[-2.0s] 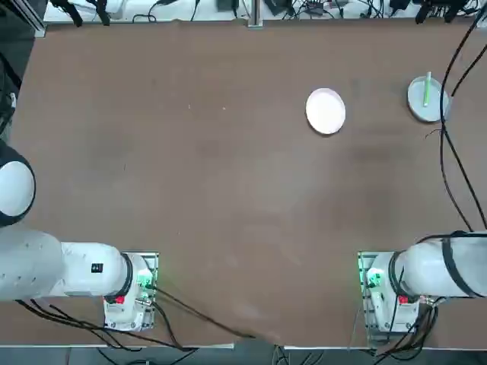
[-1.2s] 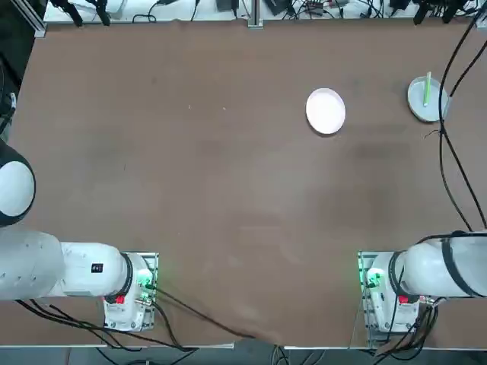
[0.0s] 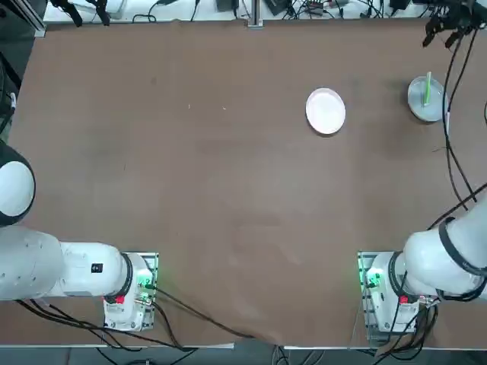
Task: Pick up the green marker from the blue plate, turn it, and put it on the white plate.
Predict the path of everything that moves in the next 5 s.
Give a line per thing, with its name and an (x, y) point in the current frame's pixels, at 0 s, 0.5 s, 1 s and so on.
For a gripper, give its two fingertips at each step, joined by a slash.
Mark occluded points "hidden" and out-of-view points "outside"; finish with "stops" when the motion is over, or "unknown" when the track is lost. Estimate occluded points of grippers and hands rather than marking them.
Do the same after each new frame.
green marker: (427, 89) (427, 89) (427, 89) (427, 89) (427, 89) (431, 81) (435, 73) (430, 58) (403, 50) (377, 56) (356, 67)
right gripper: (425, 46)/(447, 47) (427, 67)/(447, 68) (423, 79)/(441, 81) (422, 87)/(437, 88) (420, 90)/(434, 92) (424, 83)/(436, 84) (428, 75)/(437, 76) (422, 60)/(431, 61) (396, 52)/(405, 54) (369, 57)/(378, 60) (349, 68)/(357, 72)

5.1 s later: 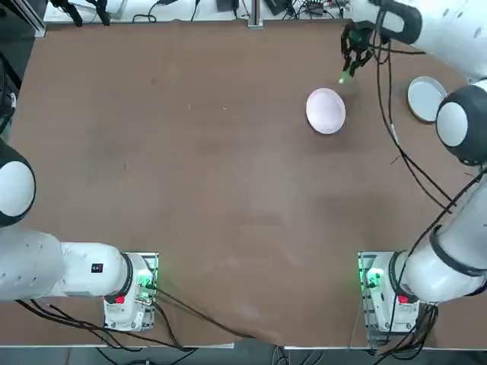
green marker: (351, 70) (341, 76) (336, 84) (333, 94) (330, 102) (330, 104) (327, 108) (324, 111) (324, 105) stops
right gripper: (345, 71)/(352, 75) (337, 77)/(342, 83) (333, 86)/(336, 93) (330, 95)/(333, 102) (328, 102)/(330, 109) (328, 104)/(331, 111) (326, 107)/(328, 114) (324, 107)/(327, 117) (325, 91)/(334, 109) (340, 65)/(356, 81) (365, 41)/(386, 52)

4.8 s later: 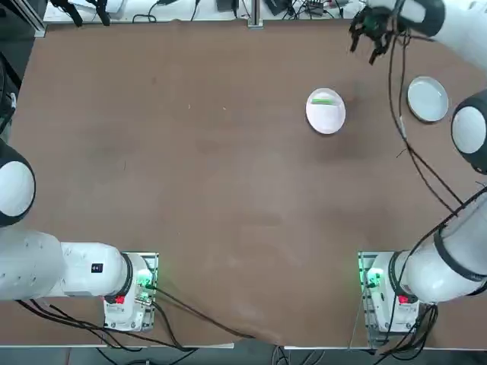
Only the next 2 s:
right gripper: (352, 51)/(371, 64) (377, 32)/(401, 40) (401, 19)/(427, 23) (416, 17)/(444, 21) (423, 21)/(451, 24)

